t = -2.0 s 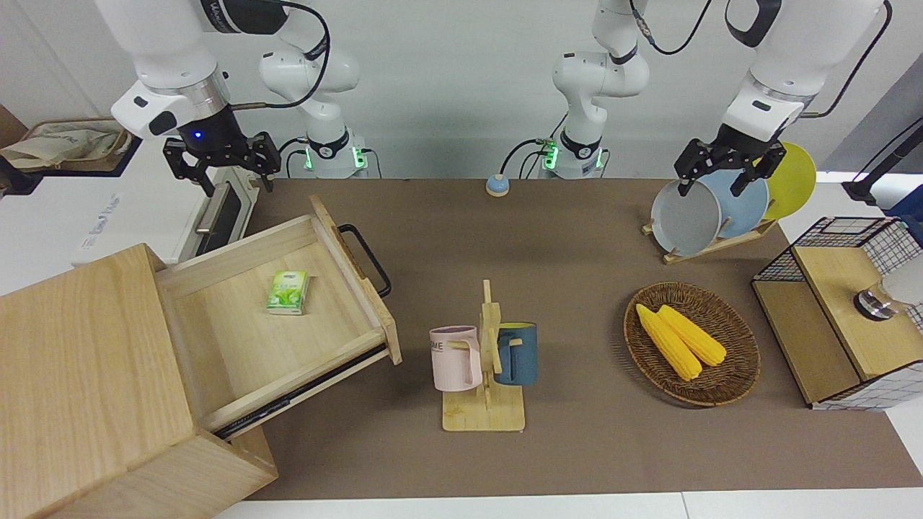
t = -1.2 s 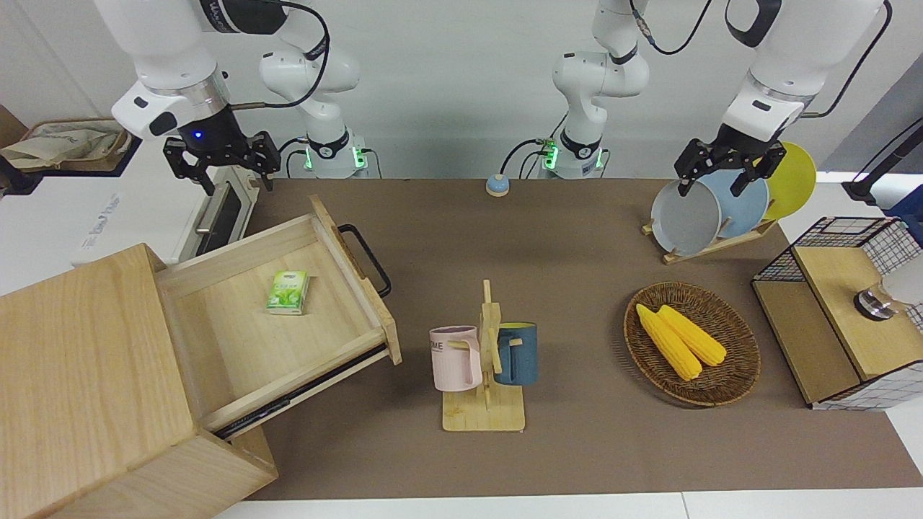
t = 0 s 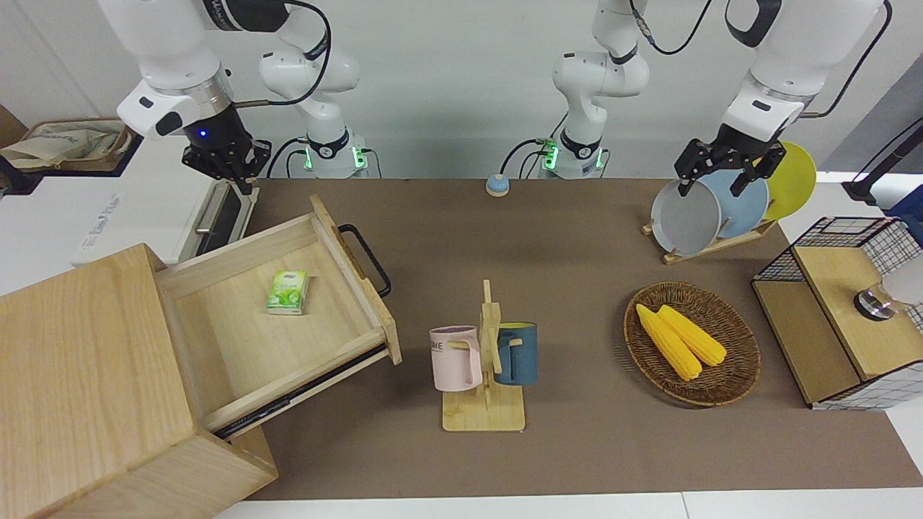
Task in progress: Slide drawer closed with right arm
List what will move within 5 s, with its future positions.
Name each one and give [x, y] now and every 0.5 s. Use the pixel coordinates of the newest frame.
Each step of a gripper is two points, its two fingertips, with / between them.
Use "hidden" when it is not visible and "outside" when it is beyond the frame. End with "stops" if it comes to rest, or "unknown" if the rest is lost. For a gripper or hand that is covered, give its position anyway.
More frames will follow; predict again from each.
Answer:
wooden drawer with black handle: [274, 316] [274, 316] [274, 316] [274, 316] [274, 316] [274, 316] [274, 316] [273, 316] [260, 322] [233, 334] [207, 346]
small green packet: [287, 293] [287, 293] [287, 293] [287, 293] [287, 293] [287, 293] [287, 293] [286, 293] [272, 299] [243, 311] [216, 324]
robot's right gripper: [247, 191]/[247, 191] [263, 180]/[264, 180] [317, 167]/[318, 167] [370, 173]/[370, 173] [413, 200]/[414, 200] [424, 224]/[424, 224] [406, 246]/[407, 247] [390, 266]/[390, 267] [375, 275]/[376, 275] [351, 281]/[352, 282] [324, 287]/[324, 287]

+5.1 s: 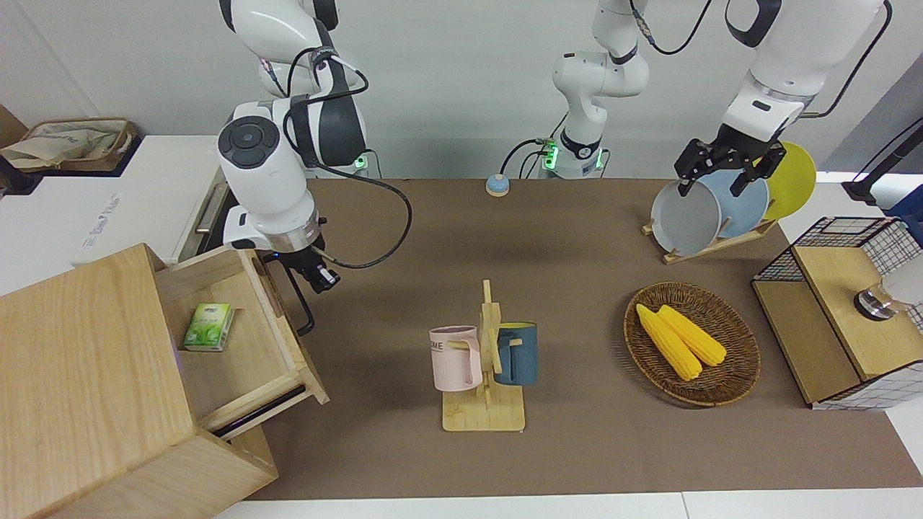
wooden drawer with black handle: [200, 349] [179, 358] [162, 366] [145, 374] [131, 380] [123, 384] stops
small green packet: [209, 327] [188, 337] hidden hidden hidden hidden hidden hidden hidden hidden hidden
robot's right gripper: [319, 288]/[319, 288] [298, 292]/[299, 293] [281, 294]/[281, 295] [258, 297]/[259, 297] [247, 297]/[247, 298] [232, 297]/[233, 298] [233, 297]/[233, 298] [233, 297]/[234, 297] [240, 298]/[241, 298] [276, 278]/[277, 278] [294, 226]/[294, 226]

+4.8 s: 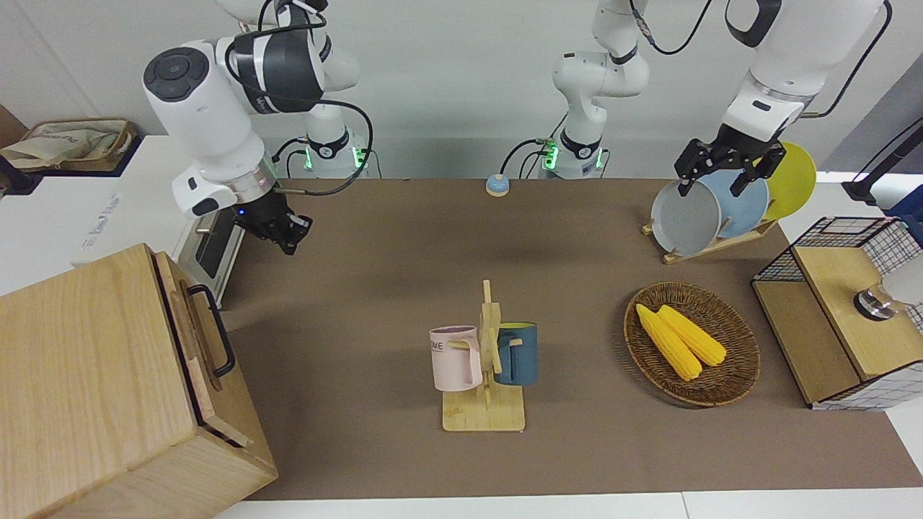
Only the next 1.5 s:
robot's right gripper: [291, 248]/[292, 248] [281, 203]/[281, 203] [259, 192]/[259, 192] [246, 195]/[254, 194]

